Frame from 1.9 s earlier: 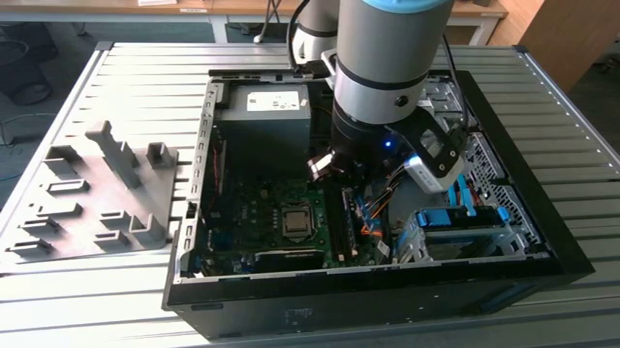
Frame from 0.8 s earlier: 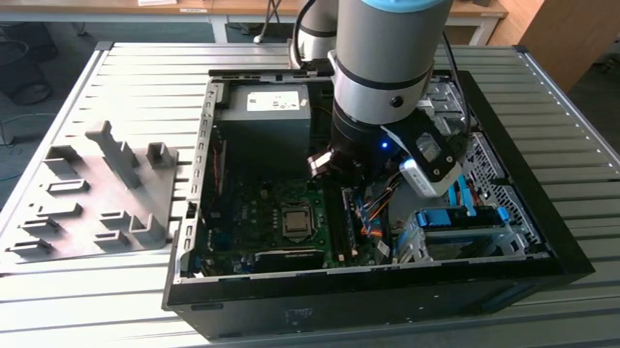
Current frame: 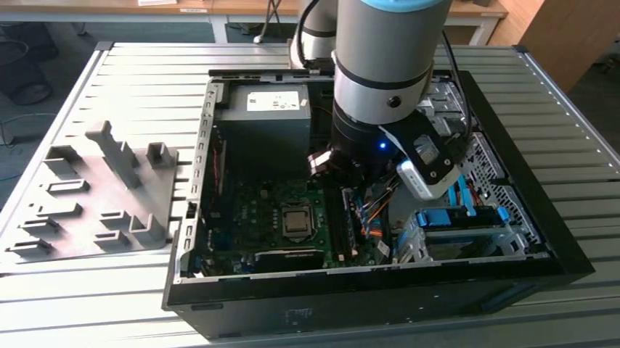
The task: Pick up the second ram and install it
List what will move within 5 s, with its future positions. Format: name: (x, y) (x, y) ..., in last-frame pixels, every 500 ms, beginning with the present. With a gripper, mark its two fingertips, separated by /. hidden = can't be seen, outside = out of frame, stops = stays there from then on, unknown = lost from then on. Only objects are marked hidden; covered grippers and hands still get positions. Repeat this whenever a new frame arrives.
blue RAM stick: (355, 187) (355, 188) (354, 190) (353, 191) (351, 194) (350, 196) stops

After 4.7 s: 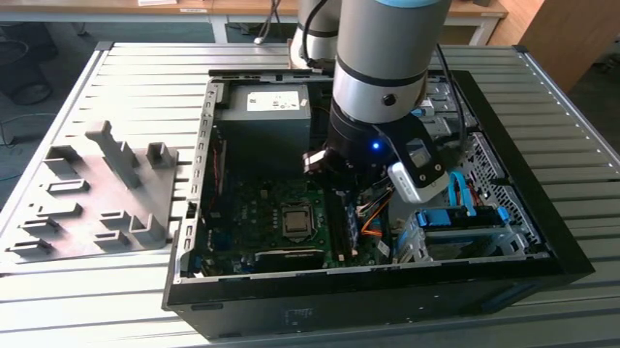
blue RAM stick: (348, 198) (348, 199) (347, 201) (347, 202) (347, 204) (346, 205) (346, 207) stops

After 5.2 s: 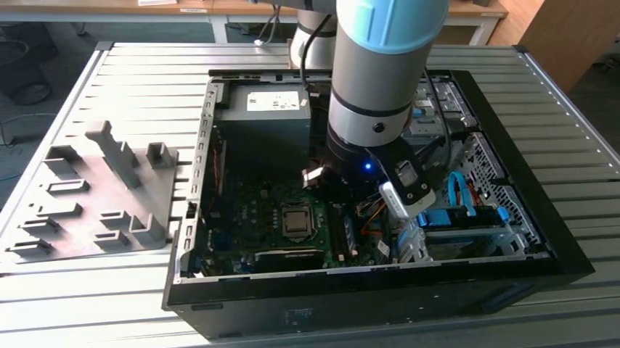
gripper: (350, 213)/(347, 213) (350, 214)/(347, 214) (349, 214)/(347, 214) (349, 215)/(347, 215) (349, 215)/(346, 215) (348, 213)/(345, 213) (347, 210)/(344, 210) (346, 207)/(343, 207) (343, 206)/(340, 206) (340, 207)/(338, 207) (337, 208)/(335, 209)

